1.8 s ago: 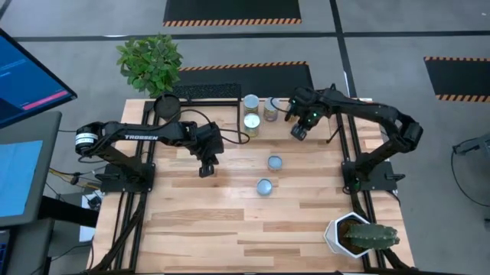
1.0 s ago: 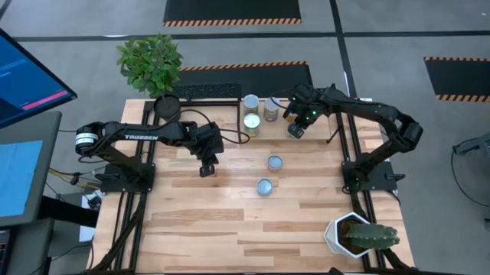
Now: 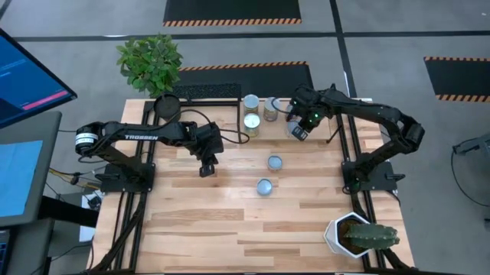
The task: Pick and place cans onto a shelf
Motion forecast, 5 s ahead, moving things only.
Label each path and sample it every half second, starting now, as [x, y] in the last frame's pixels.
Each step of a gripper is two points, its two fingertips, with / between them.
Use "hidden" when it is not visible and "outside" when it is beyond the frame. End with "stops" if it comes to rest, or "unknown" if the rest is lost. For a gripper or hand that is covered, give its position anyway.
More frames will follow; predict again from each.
robot's left gripper: [217, 163]/[217, 163] [217, 163]/[217, 163] [217, 162]/[217, 162] [211, 168]/[211, 168] [199, 169]/[199, 169] [202, 164]/[202, 164] [204, 163]/[204, 163] [208, 160]/[208, 160] stops
robot's right gripper: [303, 127]/[305, 125] [300, 139]/[301, 136] [284, 155]/[285, 152] [276, 166]/[277, 162] [274, 173]/[275, 167] [278, 168]/[278, 167] [305, 161]/[305, 161] [315, 123]/[315, 123] [310, 116]/[310, 116] [309, 118]/[309, 118] [307, 119]/[309, 117]

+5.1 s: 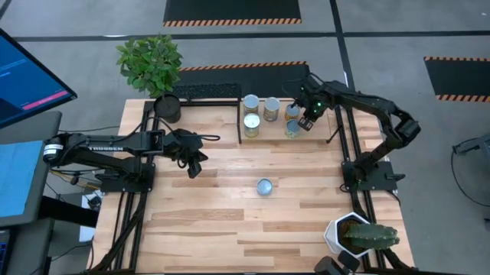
robot's right gripper: [307, 118]/[308, 117] [307, 118]/[309, 116] [308, 118]/[311, 114] [300, 113]/[304, 110] [281, 158]/[281, 153] [269, 192]/[269, 186] [266, 195]/[266, 190] [263, 193]/[263, 188] [260, 190]/[259, 184] stops

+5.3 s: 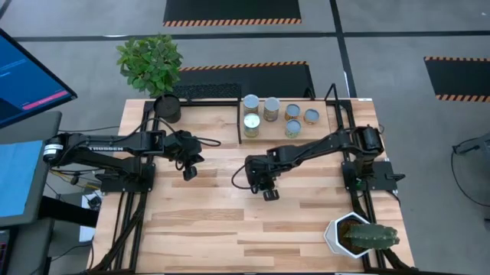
robot's right gripper: [258, 188]/[257, 182] [262, 193]/[260, 188] [263, 192]/[261, 187] [261, 192]/[260, 187] [261, 192]/[259, 187] [260, 196]/[259, 190] [261, 195]/[260, 190] [263, 182]/[263, 181] [274, 168]/[274, 167] [314, 132]/[314, 132] [309, 137]/[309, 137]

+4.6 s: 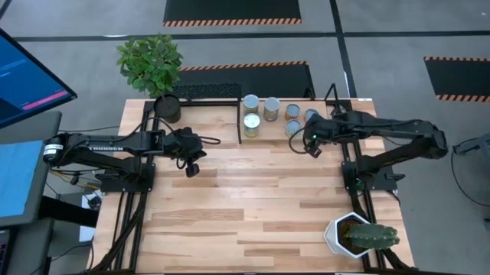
robot's left gripper: [206, 155]/[206, 155] [206, 154]/[206, 154] [206, 152]/[206, 152] [206, 152]/[206, 152] [206, 153]/[206, 153] [206, 153]/[206, 153] [207, 153]/[207, 153] [207, 154]/[207, 154] [208, 153]/[208, 153] [219, 150]/[219, 150] [234, 158]/[234, 158]
robot's right gripper: [315, 132]/[315, 132] [308, 137]/[308, 137] [307, 133]/[307, 133] [306, 131]/[306, 131] [307, 134]/[307, 133] [306, 135]/[308, 132] [306, 135]/[308, 132] [307, 130]/[310, 128] [293, 146]/[294, 143] [276, 155]/[277, 151] [268, 163]/[269, 160]

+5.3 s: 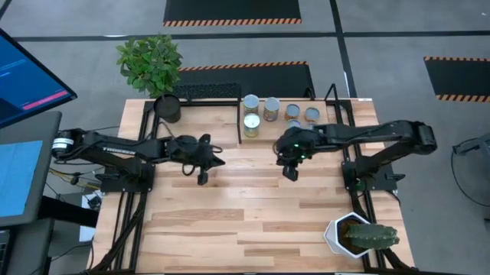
robot's left gripper: [225, 163]/[225, 163] [220, 160]/[220, 160] [213, 170]/[213, 170] [213, 167]/[213, 167] [213, 166]/[213, 166] [213, 165]/[213, 165] [212, 168]/[212, 168] stops
robot's right gripper: [277, 165]/[277, 163] [276, 158]/[277, 156] [277, 157]/[278, 154] [278, 156]/[279, 154] [278, 156]/[279, 154] [278, 159]/[279, 157] [287, 169]/[287, 167] [287, 170]/[287, 168] stops

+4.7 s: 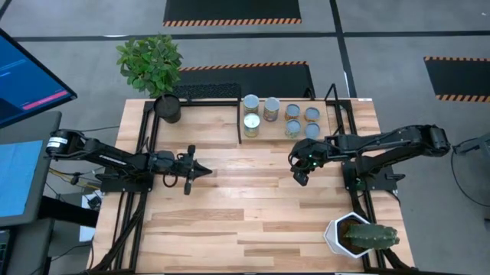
robot's right gripper: [290, 171]/[291, 169] [290, 171]/[291, 169] [291, 172]/[292, 169] [293, 172]/[294, 170] [294, 174]/[295, 172] [289, 166]/[289, 164] [292, 167]/[293, 164] [290, 166]/[291, 164] [283, 128]/[284, 126] [292, 105]/[293, 104] [290, 109]/[292, 108]

